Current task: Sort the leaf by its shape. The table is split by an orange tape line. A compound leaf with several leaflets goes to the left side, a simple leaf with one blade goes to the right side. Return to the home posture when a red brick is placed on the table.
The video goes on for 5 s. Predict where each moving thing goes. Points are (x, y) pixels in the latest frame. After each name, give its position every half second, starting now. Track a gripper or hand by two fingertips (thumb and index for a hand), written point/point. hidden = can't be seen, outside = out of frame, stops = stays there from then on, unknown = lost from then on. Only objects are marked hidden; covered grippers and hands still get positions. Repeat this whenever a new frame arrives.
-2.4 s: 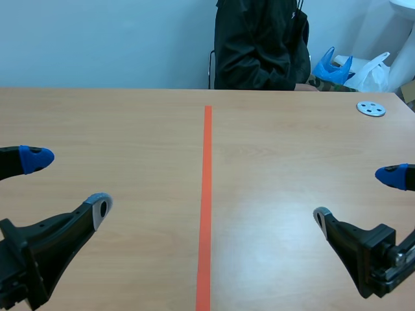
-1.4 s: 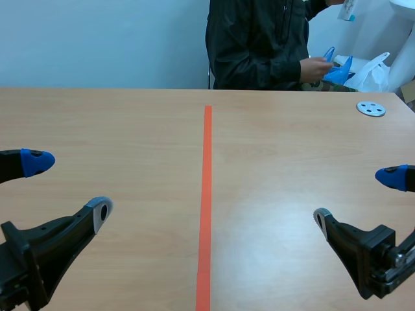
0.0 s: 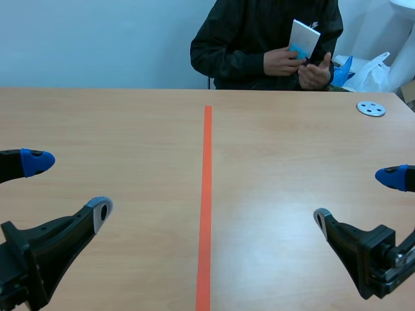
wide white plaque with branched leaf: (303, 40) (226, 128) (208, 202) (208, 204) (208, 205) (208, 205) (208, 205) (204, 207) (205, 198) (218, 171) (277, 135)
hand on the left: (294, 48)/(299, 54) (221, 149)/(215, 162) (215, 209)/(188, 222) (276, 60)/(265, 63) outside outside outside outside outside (309, 43)/(313, 49) (300, 87)/(305, 93)
hand on the right: (329, 54)/(307, 65) outside outside (337, 27)/(347, 14) outside outside (316, 17)/(310, 1) (349, 53)/(350, 42) (382, 90)/(389, 83) (381, 91)/(388, 84) (379, 91)/(387, 86)
robot's right gripper: (322, 213)/(379, 178) (321, 205)/(378, 170) (321, 205)/(378, 170) (321, 205)/(378, 170) (315, 210)/(367, 172) (262, 204)/(305, 167) (210, 225)/(244, 186) (191, 222)/(211, 198) (193, 199)/(196, 196) (208, 173)/(210, 171) (282, 122)/(285, 120)

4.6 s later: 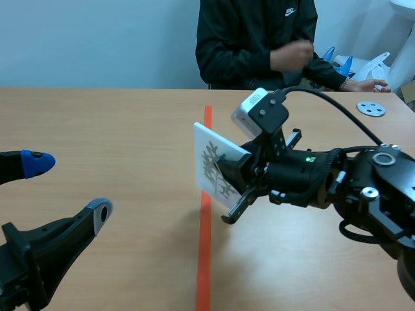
wide white plaque with branched leaf: (221, 166) (293, 129) (362, 111) (378, 134) (383, 144) (380, 150) stops
hand on the left: (309, 43)/(313, 49) (300, 87)/(305, 93) (301, 87)/(306, 93) outside outside outside outside outside outside outside outside
hand on the right: (381, 91)/(388, 84) (379, 91)/(387, 86) outside (335, 93)/(345, 97) (335, 93)/(345, 97) (335, 93)/(345, 97) (336, 93)/(346, 97) (342, 97)/(352, 99) outside outside outside
robot's right gripper: (216, 162)/(219, 160) (302, 113)/(305, 112) (368, 107)/(371, 107) (382, 122)/(385, 122) (386, 132)/(389, 132) (379, 134)/(395, 135) (387, 107)/outside (391, 96)/outside (340, 159)/(394, 137) (326, 170)/(383, 148) (326, 166)/(383, 144)

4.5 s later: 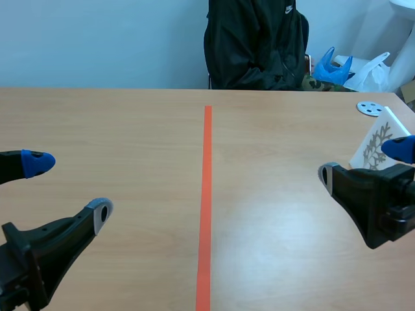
narrow white plaque with slender leaf: hidden hidden hidden (340, 73) (320, 29) (293, 38) (256, 61) (220, 158) (210, 203) (209, 207) (207, 208)
hand on the left: outside outside outside outside (311, 41)/(322, 44) (282, 52)/(291, 56) (259, 79)/(262, 89) (229, 172)/(216, 183) (219, 215)/(198, 227) (237, 175)/(215, 189) (287, 105)/(281, 116)
hand on the right: outside outside outside (341, 65)/(351, 62) (331, 20)/(327, 29) (314, 38)/(309, 46) outside outside outside outside outside
robot's right gripper: (326, 170)/(383, 148) (326, 166)/(383, 144) (326, 166)/(383, 144) (326, 166)/(383, 144) (316, 168)/(372, 146) stops

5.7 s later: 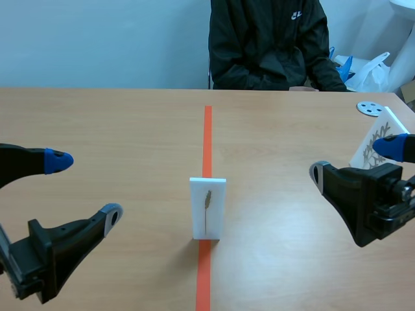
narrow white plaque with slender leaf: (207, 208) (207, 208) (207, 208) (207, 208) (207, 208) (209, 211) (206, 174) (97, 103) (54, 128) (39, 136) (42, 148)
hand on the left: (311, 88)/(318, 91) (309, 88)/(316, 91) (310, 88)/(317, 91) (310, 88)/(318, 91) (311, 88)/(318, 91) (287, 4)/(274, 0) (300, 90)/(305, 94) (301, 90)/(305, 94) (303, 90)/(308, 94) (303, 90)/(308, 94) (308, 79)/(313, 83)
hand on the right: outside outside outside outside outside outside outside outside (341, 56)/(349, 54) outside (334, 64)/(339, 66)
robot's left gripper: (70, 164)/(115, 205) (116, 189)/(151, 228) (156, 197)/(186, 235) (195, 199)/(223, 239) (203, 203)/(219, 224) (210, 212)/(211, 213) (208, 173)/(209, 174) (89, 92)/(90, 92) (53, 130)/(55, 130) (37, 137)/(39, 137) (41, 146)/(43, 146)

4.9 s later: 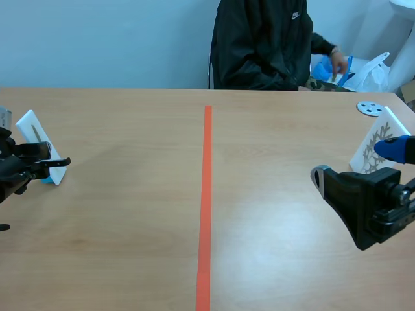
small white plaque with palmate leaf: (335, 79) (317, 39) (296, 39) (232, 115) (205, 199) (209, 206) stops
hand on the left: (306, 89)/(311, 93) (309, 50)/(318, 53) (296, 50)/(302, 54) (224, 118)/(226, 137) (211, 192)/(192, 207) (225, 189)/(205, 200) (258, 148)/(249, 155) (292, 106)/(293, 111) (305, 89)/(310, 93) stops
hand on the right: (335, 75)/(343, 74) (330, 41)/(328, 51) (326, 92)/(337, 97) outside outside outside outside outside outside outside outside
robot's left gripper: (41, 145)/(43, 145) (30, 147)/(53, 145) (2, 99)/(48, 100) (27, 71)/(75, 89) (70, 158)/(112, 187) (76, 170)/(118, 201) (76, 171)/(118, 203) (81, 161)/(124, 198) (113, 177)/(150, 209) (148, 190)/(182, 224) (181, 191)/(210, 230)

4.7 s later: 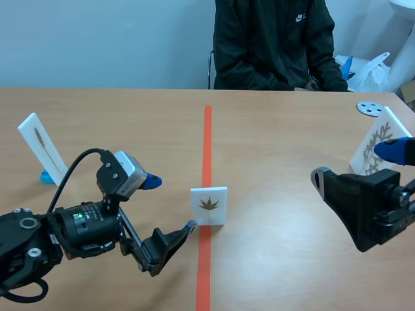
small white plaque with palmate leaf: (209, 206) (209, 206) (209, 206) (209, 207) (209, 201) (171, 185) (97, 178) (44, 193) (49, 178) (49, 183) (51, 184)
robot's left gripper: (160, 185)/(191, 221) (190, 184)/(220, 223) (200, 184)/(230, 224) (208, 198)/(218, 211) (213, 202)/(213, 202) (164, 165)/(164, 166) (96, 166)/(97, 166) (42, 187)/(43, 187) (45, 172)/(45, 172) (44, 177)/(44, 177) (40, 178)/(48, 176)

